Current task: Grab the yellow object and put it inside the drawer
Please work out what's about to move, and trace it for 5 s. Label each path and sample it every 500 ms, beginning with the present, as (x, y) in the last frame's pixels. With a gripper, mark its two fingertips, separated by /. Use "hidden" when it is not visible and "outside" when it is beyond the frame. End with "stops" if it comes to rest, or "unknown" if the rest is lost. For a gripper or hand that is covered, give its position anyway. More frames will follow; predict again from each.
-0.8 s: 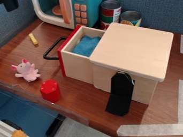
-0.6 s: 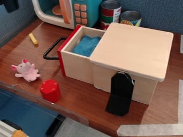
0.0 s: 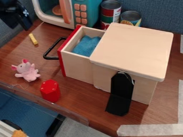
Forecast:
yellow stick: (33, 39) (33, 39) (33, 39) (33, 39) (33, 39) (33, 39) (33, 39) (32, 39) (30, 40) (39, 15) (60, 15)
black robot gripper: (13, 28)/(27, 30) (16, 28)/(34, 25) (17, 30)/(35, 25) (18, 31)/(35, 24) (19, 33)/(35, 24) (21, 38)/(37, 30) (22, 42)/(38, 35) (24, 46)/(36, 40) (28, 44)/(33, 41) (36, 19)/(43, 16) (57, 20)/(64, 17)

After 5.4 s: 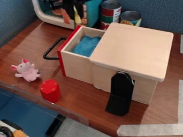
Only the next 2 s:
yellow stick: (77, 15) (82, 31) (87, 47) (89, 53) (89, 53)
black robot gripper: (73, 20)/(81, 18) (78, 35)/(87, 34) (79, 44)/(91, 42) (62, 40)/(82, 38) (39, 33)/(64, 32)

